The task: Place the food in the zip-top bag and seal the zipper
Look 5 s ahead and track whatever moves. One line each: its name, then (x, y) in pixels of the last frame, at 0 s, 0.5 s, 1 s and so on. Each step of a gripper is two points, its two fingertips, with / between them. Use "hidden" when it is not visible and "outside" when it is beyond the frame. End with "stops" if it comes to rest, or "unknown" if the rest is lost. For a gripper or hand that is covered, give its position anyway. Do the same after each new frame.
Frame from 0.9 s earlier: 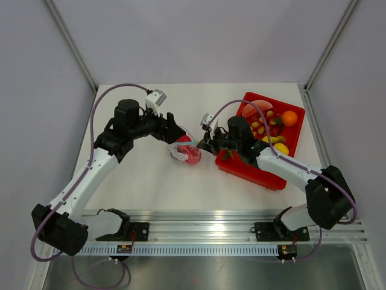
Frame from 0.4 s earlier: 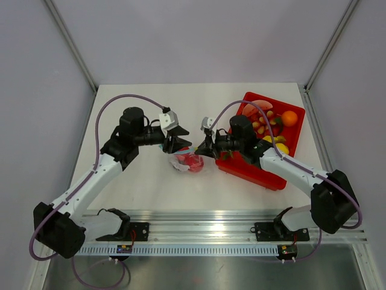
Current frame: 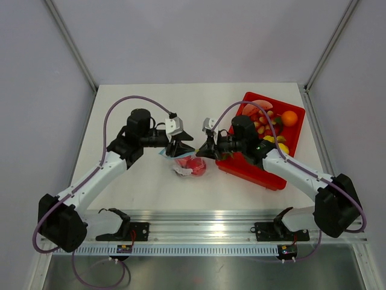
clear zip-top bag with blue zipper and red food: (187, 164) (188, 166) (189, 168) (188, 172) (188, 172) (188, 172) (189, 170) (191, 168) (192, 167) stops
robot's left gripper: (194, 140)/(195, 149) (200, 151)/(201, 154) (199, 152)/(200, 158) (199, 156)/(199, 156) (198, 156)/(198, 156) (199, 156)/(199, 156) (199, 154)/(199, 158) (202, 151)/(202, 156) (202, 151)/(202, 154) (203, 153)/(203, 153) (198, 153)/(198, 153)
robot's right gripper: (197, 153)/(197, 153) (197, 154)/(197, 154) (199, 156)/(199, 156) (200, 158)/(200, 157) (204, 160)/(204, 155) (199, 160)/(200, 156) (200, 156)/(200, 156) (200, 155)/(200, 155) (200, 155)/(200, 155) (201, 154)/(201, 154) (208, 146)/(208, 146)

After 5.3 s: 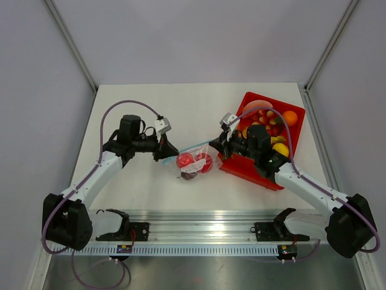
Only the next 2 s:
clear zip-top bag with blue zipper and red food: (193, 161) (190, 154) (188, 146) (170, 136) (152, 127)
robot's left gripper: (178, 152)/(178, 152) (163, 145)/(163, 145) (160, 142)/(160, 142) (140, 112)/(157, 118) (124, 126)/(144, 124)
robot's right gripper: (210, 142)/(210, 142) (213, 130)/(213, 130) (210, 126)/(210, 126) (193, 101)/(208, 96) (242, 125)/(263, 128)

